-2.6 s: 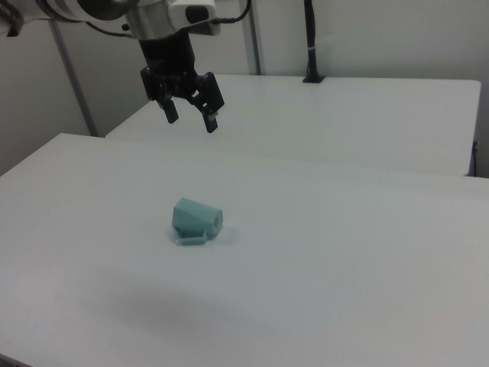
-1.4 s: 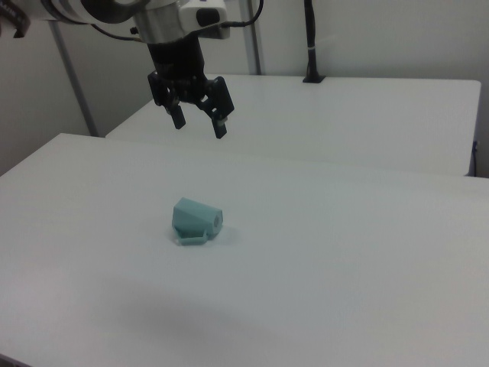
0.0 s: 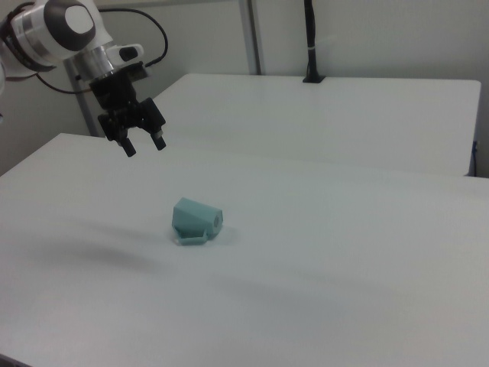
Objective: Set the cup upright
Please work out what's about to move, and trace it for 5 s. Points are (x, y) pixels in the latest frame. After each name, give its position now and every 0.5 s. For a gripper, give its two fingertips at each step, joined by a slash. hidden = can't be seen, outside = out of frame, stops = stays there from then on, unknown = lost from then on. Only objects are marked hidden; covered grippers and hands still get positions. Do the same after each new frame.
teal mug: (196, 220) (196, 220) (196, 220) (196, 220) (196, 220) (196, 220) (195, 221) (193, 220) (189, 215) (181, 205) (174, 194)
gripper: (161, 147)/(134, 153) (158, 155)/(137, 168) (158, 163)/(140, 180) (162, 181)/(145, 198) (180, 193)/(165, 212) (194, 194)/(180, 214) (194, 202)/(188, 211) (192, 200)/(190, 203) (192, 199)/(189, 203) (182, 181)/(180, 183) (175, 171)/(173, 172)

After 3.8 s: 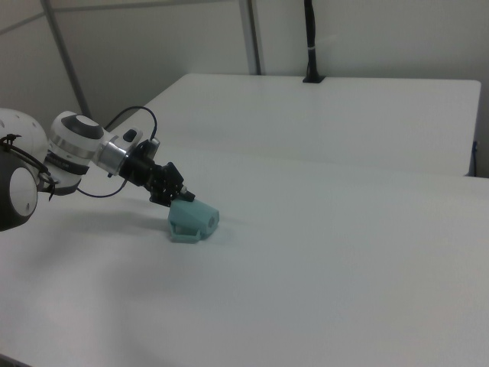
teal mug: (192, 219) (184, 209) (177, 198) (171, 189) (174, 189) (183, 188) (185, 199) (183, 216) stops
gripper: (192, 200)/(190, 203) (188, 193)/(186, 196) (173, 167)/(171, 169) (185, 183)/(182, 183) (192, 183)/(188, 182) (202, 183)/(199, 182) (197, 198)/(194, 196) (196, 211)/(193, 209) (197, 214)/(194, 212) (202, 218)/(187, 208) (202, 212)/(179, 198)

